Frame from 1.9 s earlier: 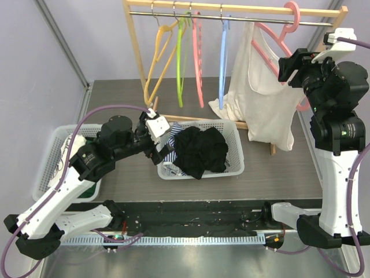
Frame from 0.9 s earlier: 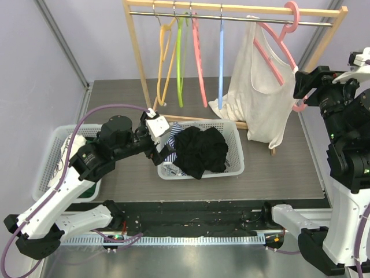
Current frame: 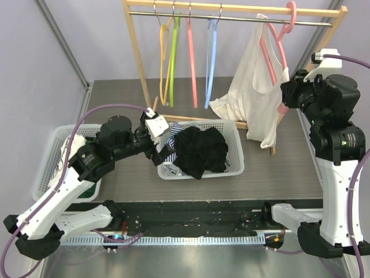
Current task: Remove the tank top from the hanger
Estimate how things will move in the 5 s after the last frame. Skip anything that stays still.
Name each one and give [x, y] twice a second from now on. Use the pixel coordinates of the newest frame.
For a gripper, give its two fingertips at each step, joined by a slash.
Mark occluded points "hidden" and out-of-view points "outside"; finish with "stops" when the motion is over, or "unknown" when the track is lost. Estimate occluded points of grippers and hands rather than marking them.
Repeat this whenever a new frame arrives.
white tank top: [254, 90] [251, 88] [254, 88] [252, 88] [250, 88] [249, 87] [248, 89] [251, 89] [246, 89] [224, 88] [208, 91]
large pink plastic hanger: [277, 57] [270, 58] [273, 57] [270, 56] [268, 56] [269, 57] [266, 65] [272, 72] [274, 65] [259, 53] [253, 39]
robot's left gripper: [163, 128]/[175, 150] [162, 128]/[175, 149] [160, 127]/[173, 148] [159, 127]/[172, 148] [160, 127]/[173, 148] [159, 127]/[172, 148] [159, 126]/[172, 147] [160, 127]/[173, 147] [159, 126]/[172, 147] [158, 126]/[170, 147] [155, 126]/[169, 147]
robot's right gripper: [283, 85]/[288, 85] [281, 88]/[283, 88] [286, 78]/[288, 78] [275, 74]/[286, 73] [262, 81]/[274, 80] [275, 85]/[277, 85] [277, 82]/[279, 81] [276, 113]/[279, 113] [315, 109]/[317, 107] [291, 103]/[293, 100] [294, 88]/[296, 84]

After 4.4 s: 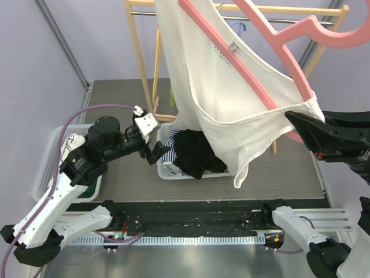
white tank top: [227, 87] [211, 91] [203, 90] [206, 77] [216, 63] [218, 78] [206, 125] [202, 144] [202, 148] stops
large pink plastic hanger: [260, 55] [254, 41] [244, 20] [259, 6] [282, 6] [253, 40] [220, 97] [211, 120] [210, 127] stops
robot's left gripper: [158, 126]/[171, 147] [156, 126]/[169, 147] [156, 126]/[169, 147] [156, 125]/[169, 146] [155, 125]/[169, 145] [156, 125]/[169, 146] [154, 113]/[167, 135] [149, 113]/[162, 131] [150, 111]/[158, 119] [153, 109]/[159, 114] [160, 110]/[161, 110]
robot's right gripper: [289, 106]/[291, 103] [300, 91]/[303, 87] [276, 61]/[279, 58] [273, 35]/[276, 32] [306, 5]/[310, 2] [276, 79]/[279, 76] [255, 130]/[257, 128] [247, 146]/[248, 144] [248, 154]/[249, 152] stops

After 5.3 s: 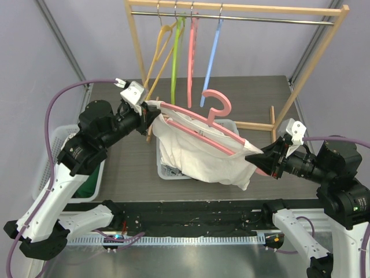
white tank top: [202, 148] [200, 148] [202, 149] [205, 149] [211, 144] [210, 144] [205, 148] [205, 150] [205, 150] [203, 151] [203, 153]
large pink plastic hanger: [209, 129] [207, 131] [208, 133] [211, 133] [219, 94] [214, 73] [198, 82] [198, 92] [199, 94] [194, 103] [189, 121]
robot's left gripper: [159, 109]/[160, 110] [143, 98]/[143, 98] [136, 99]/[136, 99] [145, 105]/[145, 105] [179, 122]/[179, 122] [174, 132]/[174, 133] [169, 149]/[169, 149] [168, 154]/[169, 154] [157, 146]/[169, 164] [150, 143]/[161, 165] [137, 119]/[148, 151]
robot's right gripper: [246, 155]/[247, 153] [248, 157]/[249, 155] [252, 159]/[253, 156] [261, 165]/[263, 163] [281, 137]/[284, 135] [250, 114]/[252, 112] [237, 124]/[238, 121] [238, 133]/[239, 131] [239, 132]/[240, 130] [237, 131]/[238, 129] [230, 146]/[231, 144]

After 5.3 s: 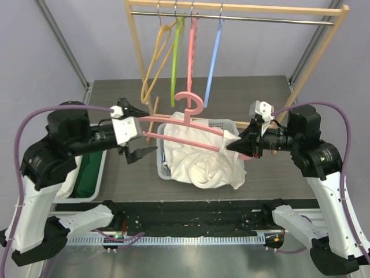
white tank top: [203, 154] [203, 155] [203, 155] [202, 152] [200, 149] [200, 145] [200, 143] [201, 142] [202, 143] [204, 144] [204, 146]
large pink plastic hanger: [188, 131] [186, 138] [186, 137] [183, 121] [175, 121] [174, 118] [176, 116] [176, 115] [168, 115] [159, 116] [151, 111]
robot's left gripper: [151, 115]/[159, 146] [165, 114]/[169, 140] [166, 127]/[167, 134] [162, 124]/[162, 125] [159, 126]/[159, 127] [154, 125]/[155, 126] [156, 122]/[157, 123] [156, 122]/[156, 123] [152, 121]/[152, 122] [141, 129]/[142, 130] [129, 127]/[130, 128]
robot's right gripper: [227, 146]/[228, 144] [228, 150]/[228, 148] [228, 147]/[228, 145] [220, 129]/[221, 126] [210, 120]/[218, 94] [228, 127]/[245, 101] [216, 129]/[229, 113] [216, 116]/[217, 114] [234, 88]/[235, 87] [242, 74]/[243, 74] [223, 114]/[223, 113]

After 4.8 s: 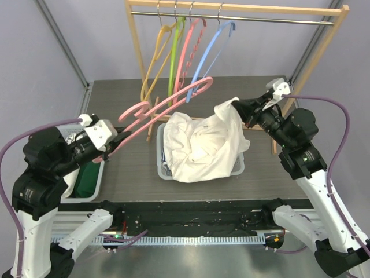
white tank top: [205, 145] [203, 148] [200, 151] [199, 153] [199, 153] [202, 152] [203, 151] [203, 151] [204, 154] [206, 157] [208, 157]
large pink plastic hanger: [153, 116] [147, 102] [145, 94] [146, 95] [147, 94] [147, 93] [149, 91] [153, 90] [156, 93] [161, 98] [171, 117]
white perforated laundry basket: [201, 149] [201, 149] [201, 149] [201, 149] [202, 149] [205, 147] [206, 147] [206, 147] [208, 149] [210, 152] [210, 152]
robot's left gripper: [131, 129]/[132, 129] [126, 118]/[127, 119] [126, 113]/[126, 114] [127, 114]/[127, 115] [128, 113]/[128, 114] [127, 113]/[128, 113] [127, 113]/[128, 113] [130, 110]/[131, 111] [129, 115]/[130, 115] [136, 114]/[136, 115] [148, 117]/[149, 118]
robot's right gripper: [234, 101]/[234, 101] [205, 131]/[205, 131] [195, 150]/[195, 149] [184, 141]/[185, 141] [185, 158]/[185, 158] [180, 160]/[194, 149] [197, 141]/[215, 130] [211, 141]/[229, 135] [200, 137]/[209, 133] [200, 151]/[217, 143] [215, 139]/[232, 119]

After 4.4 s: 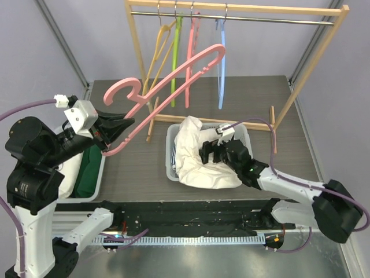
large pink plastic hanger: [160, 96] [170, 115] [179, 134] [180, 147] [180, 151] [181, 155] [193, 151] [260, 114] [277, 97] [268, 92] [266, 77]
robot's left gripper: [134, 115]/[135, 116] [147, 113]/[147, 114] [156, 137]/[157, 137] [158, 149]/[158, 150] [156, 154]/[156, 155] [157, 155]/[157, 156] [141, 113]/[154, 139] [98, 80]/[126, 103] [110, 84]/[136, 103] [112, 84]/[138, 105] [109, 86]/[135, 106]
robot's right gripper: [199, 151]/[216, 144] [211, 136]/[228, 118] [228, 147]/[241, 117] [209, 150]/[215, 128] [209, 151]/[209, 150] [210, 155]/[210, 153] [221, 155]/[222, 153] [286, 141]/[287, 140] [313, 120]/[314, 119] [279, 104]/[281, 104] [265, 79]/[267, 79]

